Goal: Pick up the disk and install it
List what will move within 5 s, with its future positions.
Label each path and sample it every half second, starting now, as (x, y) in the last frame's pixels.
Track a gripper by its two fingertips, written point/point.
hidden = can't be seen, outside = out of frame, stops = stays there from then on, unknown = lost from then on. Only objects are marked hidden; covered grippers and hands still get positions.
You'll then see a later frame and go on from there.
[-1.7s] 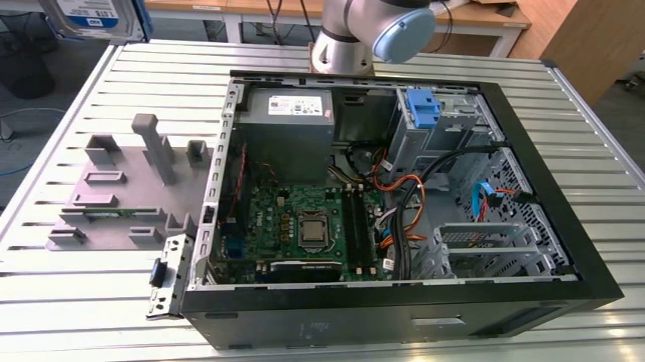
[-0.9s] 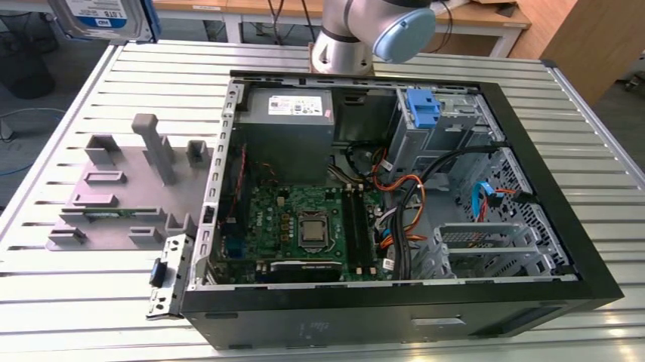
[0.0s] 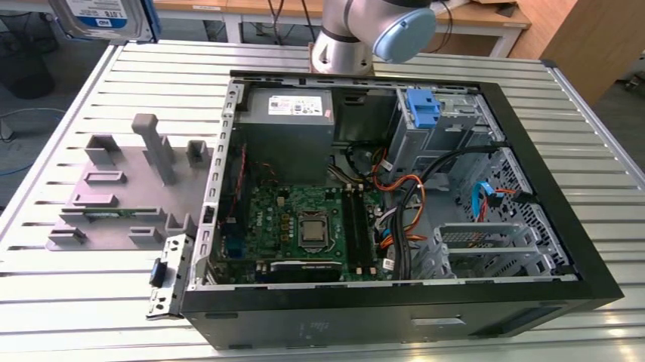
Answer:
hard drive in blue caddy: (99, 8) (103, 8) (107, 8) (112, 8) (115, 9) (120, 9) (125, 9) (130, 9) (136, 9) (141, 9) (142, 9)

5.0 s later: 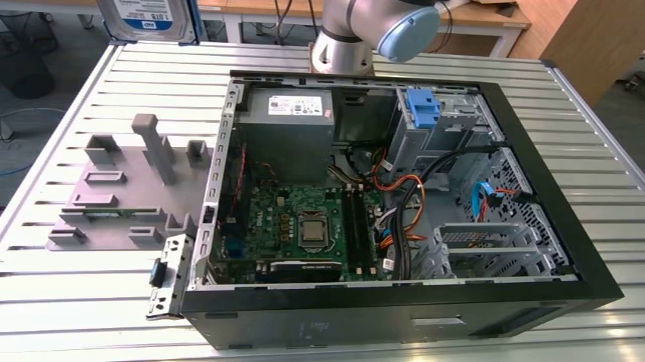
hard drive in blue caddy: (142, 9) (143, 9) (145, 9) (148, 10) (153, 10) (158, 10) (165, 10) (171, 10) (178, 10) (189, 10) (199, 11)

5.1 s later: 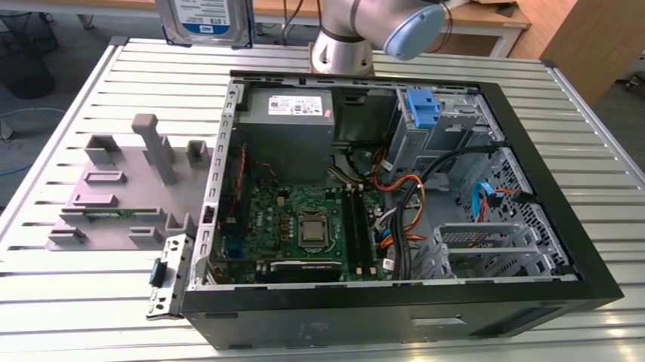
hard drive in blue caddy: (202, 11) (214, 11) (227, 11) (240, 11) (253, 12) (266, 12) (278, 12) (291, 12) (303, 12) (315, 12) (327, 12)

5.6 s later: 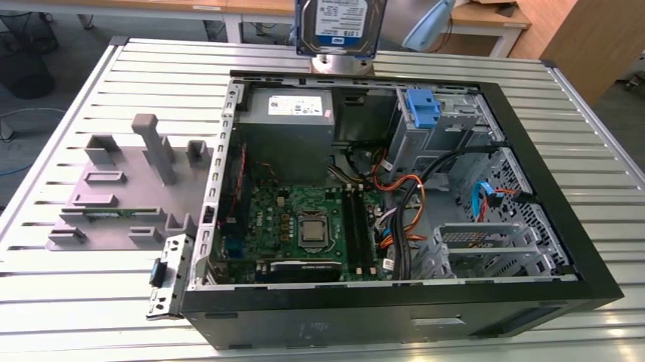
hard drive in blue caddy: (342, 12) (345, 12) (348, 13) (351, 13) (354, 13) (355, 16) (356, 20) (357, 23) (358, 29) (360, 35) (361, 40)

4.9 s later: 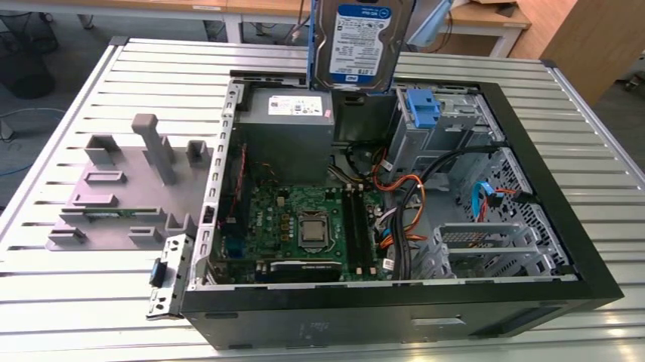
hard drive in blue caddy: (361, 39) (362, 45) (363, 51) (364, 57) (365, 63) (366, 70) (367, 76) (368, 81) (369, 86) (370, 91) (370, 93)
robot gripper: outside outside (369, 13)/(367, 5) (371, 21)/(369, 13) (372, 30)/(370, 21) (373, 38)/(371, 28) (374, 44)/(372, 35) (375, 51)/(373, 41) (376, 56)/(374, 46) (377, 61)/(375, 51) (377, 63)/(375, 53)

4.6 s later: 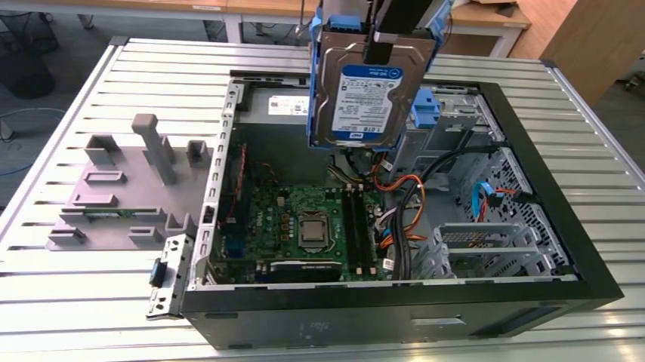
hard drive in blue caddy: (370, 92) (370, 93) (370, 94) (370, 96) (370, 97) (370, 97) (370, 98) (371, 100) (372, 104) (373, 109) (375, 114)
robot gripper: (377, 62)/(375, 52) (377, 64)/(375, 54) (377, 65)/(375, 55) (377, 66)/(375, 56) (378, 67)/(376, 57) (378, 67)/(376, 57) (378, 69)/(376, 59) (378, 71)/(376, 61) (379, 76)/(377, 66) (380, 81)/(378, 71) (381, 86)/(379, 76)

